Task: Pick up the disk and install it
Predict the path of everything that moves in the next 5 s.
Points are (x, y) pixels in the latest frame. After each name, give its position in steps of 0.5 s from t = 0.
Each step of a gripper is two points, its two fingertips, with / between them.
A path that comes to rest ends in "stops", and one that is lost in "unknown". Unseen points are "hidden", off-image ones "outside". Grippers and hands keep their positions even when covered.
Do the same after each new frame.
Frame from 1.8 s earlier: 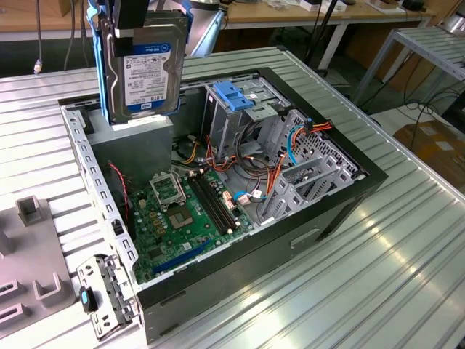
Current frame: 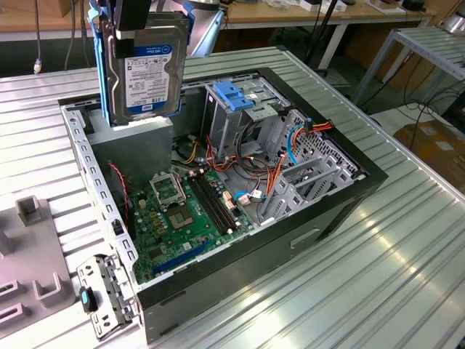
hard disk in blue caddy: (142, 65) (143, 67) (144, 68) (146, 70) (148, 70) (150, 71) (153, 71) (155, 71) (155, 72) (156, 73) (158, 75)
gripper: (118, 45)/(126, 59) (118, 46)/(126, 59) (120, 49)/(128, 62) (121, 50)/(130, 63) (126, 49)/(135, 63) (129, 49)/(138, 63) (130, 50)/(139, 63) (131, 50)/(140, 64) stops

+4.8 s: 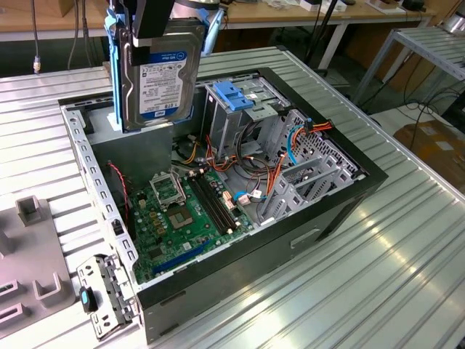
hard disk in blue caddy: (156, 73) (161, 76) (165, 79) (168, 81) (170, 83) (172, 86) (175, 89) (177, 93) stops
gripper: (133, 52)/(142, 66) (134, 53)/(143, 67) (141, 58)/(151, 72) (144, 59)/(153, 73) (145, 61)/(155, 75) (148, 65)/(158, 79) (151, 69)/(162, 84) (153, 71)/(163, 86) (154, 73)/(164, 88) stops

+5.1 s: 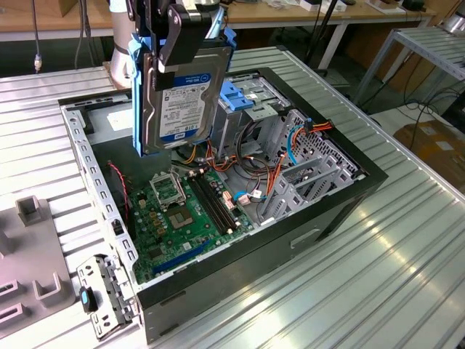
hard disk in blue caddy: (179, 95) (180, 96) (182, 96) (183, 95) (183, 95) (184, 97) (188, 101) (201, 105) (217, 103) (230, 100) (238, 99)
gripper: (155, 75)/(166, 90) (156, 75)/(167, 90) (159, 75)/(170, 90) (160, 75)/(170, 90) (160, 75)/(170, 90) (160, 75)/(171, 90) (165, 81)/(176, 97) (174, 86)/(185, 102) (199, 83)/(211, 98) (214, 80)/(226, 95) (222, 79)/(235, 93)

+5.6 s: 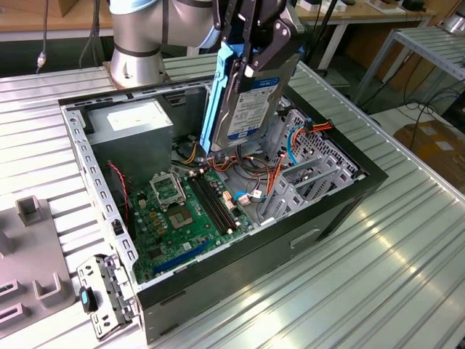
hard disk in blue caddy: (248, 97) (250, 96) (252, 98) (260, 106) (268, 113) (275, 115) (286, 113) (293, 112) (298, 111) stops
gripper: (231, 77)/(244, 91) (234, 77)/(246, 90) (237, 80)/(250, 94) (245, 88)/(258, 102) (253, 95)/(267, 110) (261, 96)/(275, 111) (272, 94)/(286, 108) (283, 92)/(298, 106) (286, 93)/(300, 106) stops

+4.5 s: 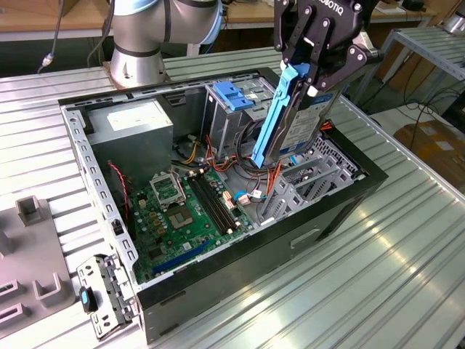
hard disk in blue caddy: (300, 112) (300, 112) (300, 112) (300, 112) (301, 114) (303, 116) (306, 116) (309, 116) (312, 115) (316, 114) (321, 113)
gripper: (288, 93)/(302, 107) (288, 94)/(302, 107) (288, 94)/(302, 107) (288, 94)/(302, 107) (289, 95)/(303, 109) (292, 99)/(306, 113) (295, 98)/(309, 112) (298, 98)/(313, 111) (301, 97)/(316, 111) (306, 97)/(320, 110) (312, 96)/(326, 109)

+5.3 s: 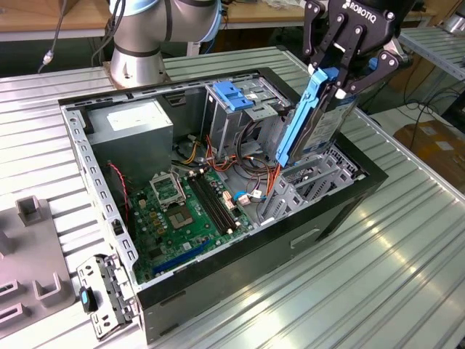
hard disk in blue caddy: (323, 113) (324, 113) (324, 113) (325, 113) (326, 113) (326, 117) (327, 121) (327, 124) (327, 128) (328, 130) (328, 132)
gripper: (314, 95)/(328, 108) (314, 95)/(329, 108) (314, 95)/(329, 108) (315, 95)/(329, 107) (318, 95)/(332, 108) (318, 99)/(332, 112) (319, 105)/(332, 117) (319, 108)/(332, 121) (319, 110)/(332, 123) (320, 113)/(334, 125) (321, 115)/(334, 127)

